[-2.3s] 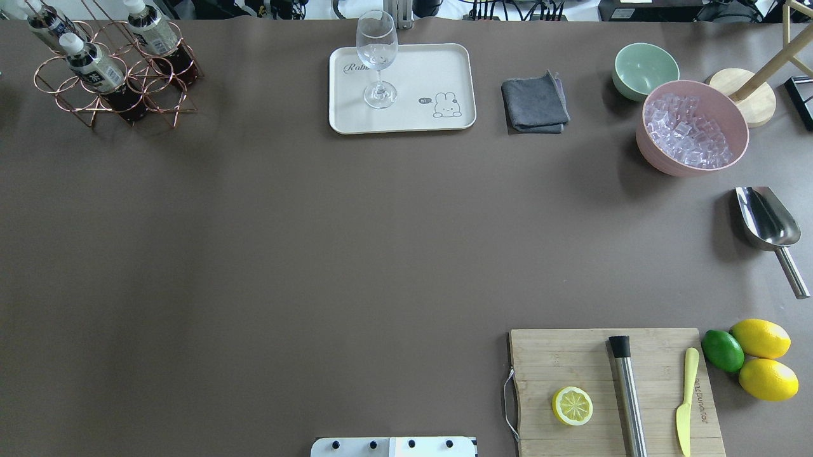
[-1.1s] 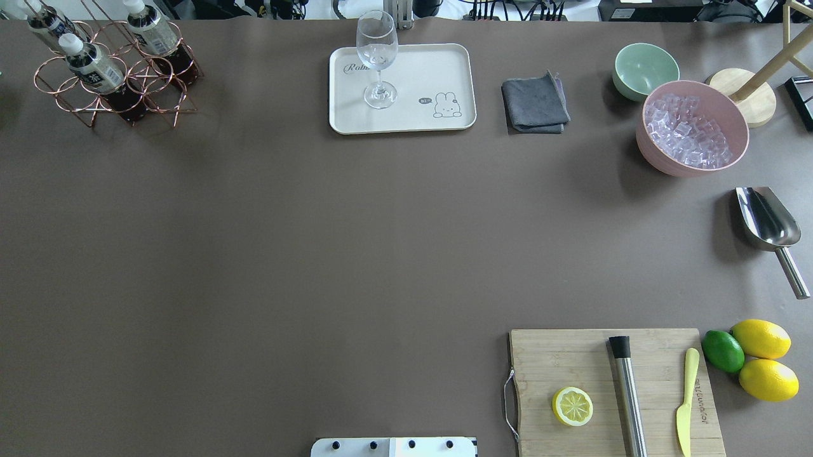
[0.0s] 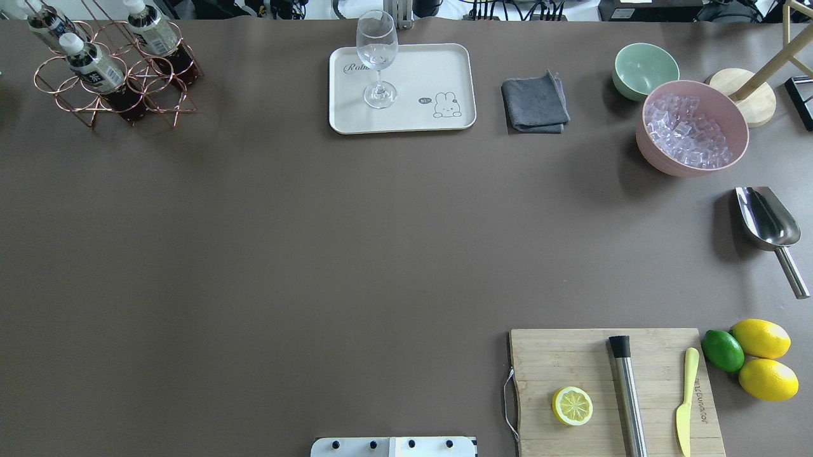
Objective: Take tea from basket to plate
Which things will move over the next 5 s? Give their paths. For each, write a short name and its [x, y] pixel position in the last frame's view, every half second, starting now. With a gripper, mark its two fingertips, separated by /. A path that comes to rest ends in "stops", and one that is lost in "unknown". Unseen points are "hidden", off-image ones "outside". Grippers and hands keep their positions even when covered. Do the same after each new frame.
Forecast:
copper wire basket: [116, 72] [116, 72] [116, 72] [116, 72] [116, 72] [108, 65] [100, 58] [152, 85] [227, 123] [310, 171] [380, 209]
tea bottle with white cap: [163, 42] [163, 42] [163, 42] [163, 42] [163, 42] [160, 33] [158, 20] [202, 36] [273, 71] [363, 127] [434, 171]
tea bottle with white cap: [105, 79] [105, 79] [105, 79] [105, 79] [105, 79] [99, 68] [92, 55] [146, 81] [225, 127] [308, 180] [379, 221]
tea bottle with white cap: [65, 38] [65, 38] [65, 38] [65, 38] [65, 38] [53, 34] [38, 31] [82, 64] [155, 93] [250, 136] [324, 173]
robot's left gripper: outside outside outside outside outside outside outside outside [174, 10]/[178, 25] [284, 65]/[285, 82] [375, 117]/[374, 133]
robot's right gripper: outside [777, 150]/outside [706, 151]/[761, 147] [677, 160]/[730, 148] [665, 162]/[717, 149] [661, 164]/[712, 150] [661, 164]/[713, 150] [662, 164]/[714, 151] [668, 165]/[720, 152] [671, 169]/[723, 156] [671, 172]/[723, 160]

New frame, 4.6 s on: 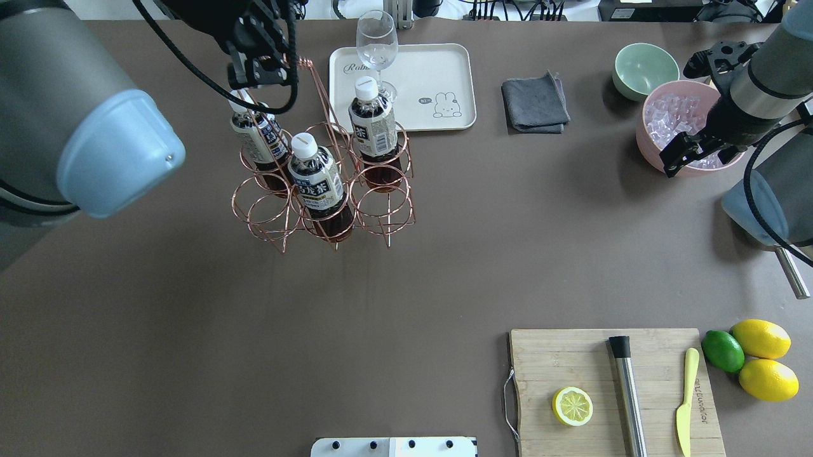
copper wire basket: [323, 178] [390, 214] [404, 228] [413, 239] [415, 239] [417, 235] stops
tea bottle with white cap: [376, 135] [444, 177] [457, 192] [465, 205] stops
tea bottle with white cap: [321, 188] [389, 227] [403, 243] [411, 257] [413, 255] stops
tea bottle with white cap: [264, 143] [334, 178] [349, 193] [360, 207] stops
robot's left gripper: [299, 76]/[300, 92] [384, 123]/[383, 139] [411, 149]/[411, 164] [412, 157]/[412, 172] [416, 153]/[416, 168] [412, 148]/[412, 163] [408, 143]/[408, 158] stops
robot's right gripper: [670, 170]/[722, 158] [671, 172]/[723, 160] [651, 168]/[702, 172] [593, 132]/[641, 149] [531, 104]/[578, 134] [481, 129]/[525, 157] [459, 155]/[494, 176] [447, 155]/[483, 177] [452, 156]/[479, 173] [451, 153]/[483, 172] [454, 160]/[472, 170]

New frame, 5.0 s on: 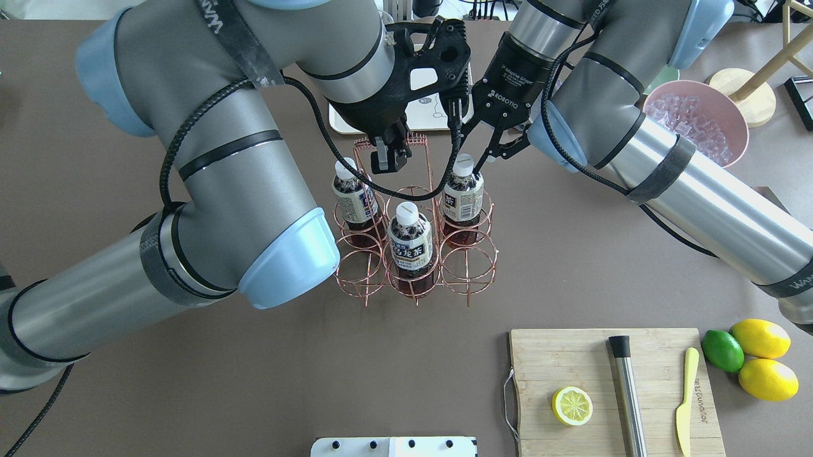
copper wire basket: [413, 232] [415, 232] [416, 232] [410, 214] [400, 196] [370, 184] [267, 131] [168, 99] [126, 71] [128, 46] [108, 39]
tea bottle with white cap: [462, 202] [469, 167] [480, 121] [485, 77] [486, 47] [483, 53] [468, 55] [457, 65] [451, 71] [446, 75] [444, 78]
tea bottle with white cap: [412, 250] [415, 249] [415, 251] [408, 232] [397, 214] [367, 202] [260, 145] [156, 105] [111, 67] [114, 38] [99, 32]
tea bottle with white cap: [357, 203] [358, 206] [358, 208] [354, 186] [344, 167] [308, 161] [192, 106] [90, 71] [53, 42] [72, 14] [59, 6]
robot's left gripper: [407, 142]/[407, 157] [406, 143]/[406, 157] [402, 144]/[403, 159] [398, 135]/[398, 150] [385, 120]/[386, 136] [345, 90]/[346, 106] [194, 34]/[197, 51] outside/[68, 3] outside outside outside
robot's right gripper: [454, 160]/[473, 171] [458, 137]/[477, 150] [477, 74]/[497, 93] outside/[498, 14] outside/[505, 8] [487, 5]/[504, 19] [469, 14]/[486, 24] [464, 20]/[482, 29] [457, 27]/[474, 33] [452, 34]/[469, 40] [443, 34]/[467, 42]

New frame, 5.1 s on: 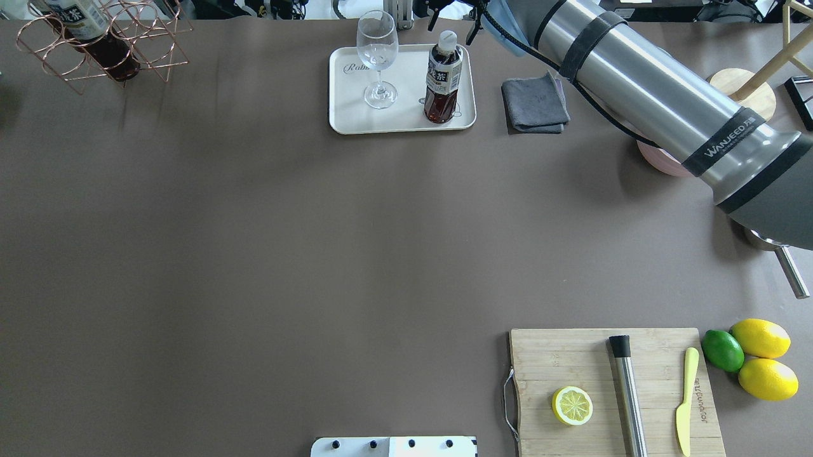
copper wire basket: [102, 38] [110, 35] [113, 40] [121, 45] [127, 49] [132, 54] stops
tea bottle with white cap: [94, 32] [100, 30] [102, 37] [107, 43] [112, 49] [116, 56] stops
tea bottle with white cap: [53, 5] [66, 5] [72, 7] [78, 10] [84, 13] [90, 17] stops
robot's right gripper: [438, 30]/[467, 40] [439, 27]/[479, 41] [515, 75]/[558, 88] [659, 149]/[709, 149] outside outside outside outside outside outside outside

